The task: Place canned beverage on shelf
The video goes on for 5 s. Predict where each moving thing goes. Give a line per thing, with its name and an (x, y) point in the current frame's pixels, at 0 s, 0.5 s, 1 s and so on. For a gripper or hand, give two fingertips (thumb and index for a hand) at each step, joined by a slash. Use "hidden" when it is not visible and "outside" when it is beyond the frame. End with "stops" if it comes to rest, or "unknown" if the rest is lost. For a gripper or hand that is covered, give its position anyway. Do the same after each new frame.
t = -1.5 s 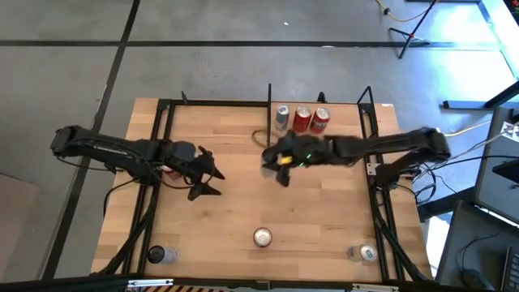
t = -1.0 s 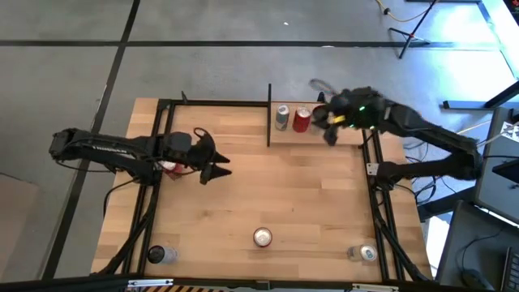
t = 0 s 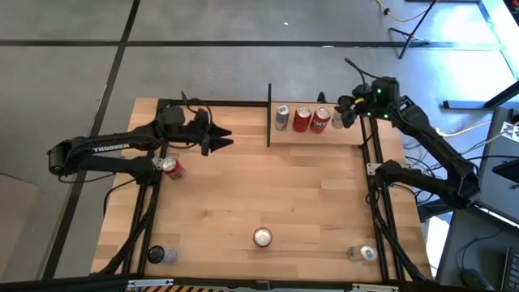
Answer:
robot's left gripper: (232, 134)/(234, 141) (232, 133)/(234, 140) (233, 132)/(234, 140) (233, 132)/(234, 140) (233, 132)/(234, 140) (233, 132)/(234, 140) (233, 133)/(234, 140) (233, 132)/(234, 140) (233, 134)/(232, 145) (236, 161)/(237, 174) (238, 205)/(240, 220)
robot's right gripper: (337, 106)/(344, 100) (338, 107)/(345, 102) (336, 109)/(343, 104) (334, 111)/(342, 104) (334, 111)/(342, 105) (334, 110)/(343, 104) (335, 115)/(346, 108) (335, 106)/(347, 98) (302, 126)/(309, 116) (293, 191)/(295, 174) (295, 240)/(293, 218)

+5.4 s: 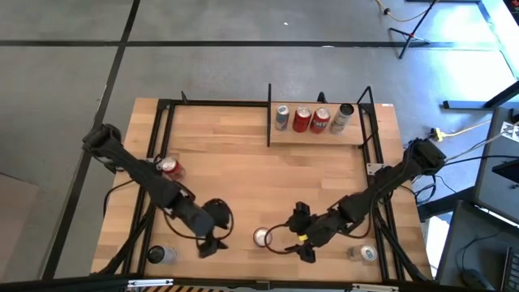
tall silver can with black top: (162, 255) (162, 255) hidden hidden hidden hidden hidden hidden hidden (233, 213) (234, 212)
robot's left gripper: (227, 230)/(227, 247) (158, 239)/(158, 260) (157, 244)/(154, 265) (160, 241)/(156, 262) (172, 240)/(176, 253) (206, 204)/(216, 211) (221, 203)/(231, 213) (224, 202)/(235, 215) (202, 197)/(209, 214) (207, 193)/(211, 210) (222, 195)/(223, 211)
robot's right gripper: (285, 248)/(284, 227) (284, 249)/(284, 228) (285, 247)/(286, 226) (285, 246)/(286, 226) (285, 246)/(286, 226) (286, 240)/(289, 220) (286, 240)/(289, 220) (287, 241)/(290, 221) (281, 241)/(283, 220) (246, 214)/(251, 196) (233, 220)/(237, 202)

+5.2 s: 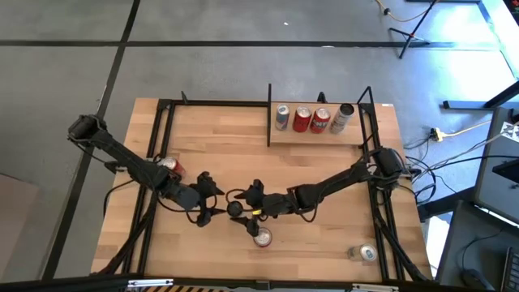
tall silver can with black top: (236, 212) (239, 206) (271, 181) (313, 152) (339, 136) (340, 132) (339, 127) (343, 127) stops
robot's left gripper: (225, 195)/(226, 211) (224, 200)/(223, 216) (217, 194)/(213, 210) (220, 183)/(221, 196) (224, 167)/(227, 179) (228, 160)/(230, 172) (229, 158)/(230, 170) (229, 158)/(230, 170) (229, 156)/(231, 168) (234, 160)/(236, 171) (233, 191)/(235, 203)
robot's right gripper: (230, 218)/(234, 199) (230, 210)/(233, 199) (261, 185)/(265, 173) (316, 150)/(321, 140) (336, 135)/(342, 128) (338, 127)/(346, 122) (337, 122)/(345, 117) (338, 121)/(349, 114) (339, 119)/(351, 110) (331, 136)/(335, 125) (307, 187)/(307, 172)

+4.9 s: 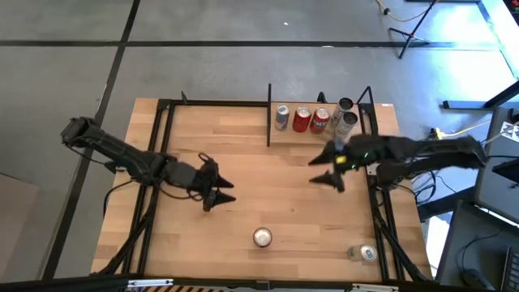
slim white and gold can: (362, 253) (362, 253) hidden hidden hidden hidden hidden hidden hidden (320, 200) (320, 200)
robot's left gripper: (234, 187)/(236, 198) (222, 216)/(220, 230) (218, 216)/(216, 231) (218, 216)/(216, 230) (218, 216)/(216, 231) (217, 218)/(215, 233) (219, 214)/(217, 229) stops
robot's right gripper: (309, 179)/(309, 165) (320, 232)/(327, 218) (355, 256)/(373, 250) (356, 255)/(375, 249) (358, 257)/(368, 251) (328, 226)/(330, 215) (327, 201)/(325, 191) (328, 206)/(325, 185) (321, 195)/(334, 183) (318, 197)/(332, 190) (320, 201)/(329, 194)

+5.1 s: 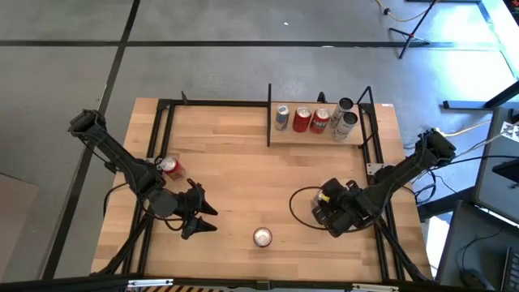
slim white and gold can: (320, 200) (310, 174) (292, 144) (284, 132) (282, 128) stops
robot's left gripper: (218, 215)/(217, 229) (225, 197)/(225, 209) (231, 177)/(234, 185) (234, 169)/(237, 176) (234, 167)/(237, 174) (234, 169)/(236, 178) (231, 202)/(233, 214) (241, 228)/(240, 243) (252, 228)/(254, 243) (246, 218)/(249, 233) (250, 229)/(252, 244)
robot's right gripper: (320, 200)/(327, 195) (310, 177)/(315, 168) (294, 142)/(296, 134) (283, 131)/(286, 123) (280, 130)/(286, 117) (281, 143)/(285, 128) (277, 202)/(276, 184) (282, 228)/(289, 212) (270, 234)/(276, 218) (273, 248)/(278, 231) (268, 236)/(275, 221)

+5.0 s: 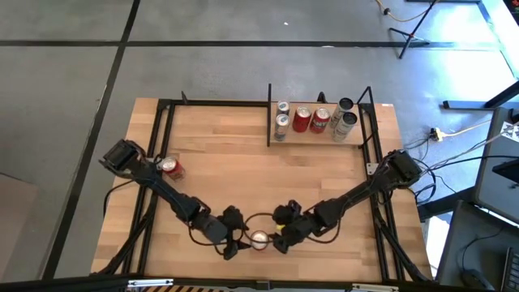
dark red soda can: (259, 241) (258, 243) (252, 240) (252, 239) (252, 236) (274, 200) (307, 150) (317, 131) stops
human hand: outside outside outside outside outside outside outside outside outside (450, 112)/(453, 121) (407, 65)/(410, 75)
robot's left gripper: (250, 230)/(251, 245) (245, 217)/(249, 232) (239, 229)/(240, 245) (243, 227)/(244, 244) (243, 227)/(243, 244) (225, 220)/(225, 237) (225, 202)/(226, 216) (230, 184)/(235, 194) (233, 179)/(237, 188) stops
robot's right gripper: (268, 237)/(275, 221) (272, 250)/(276, 233) (259, 248)/(262, 229) (247, 247)/(250, 227) (247, 244)/(248, 228) (264, 214)/(269, 199) (302, 152)/(310, 142) (312, 130)/(322, 123) stops

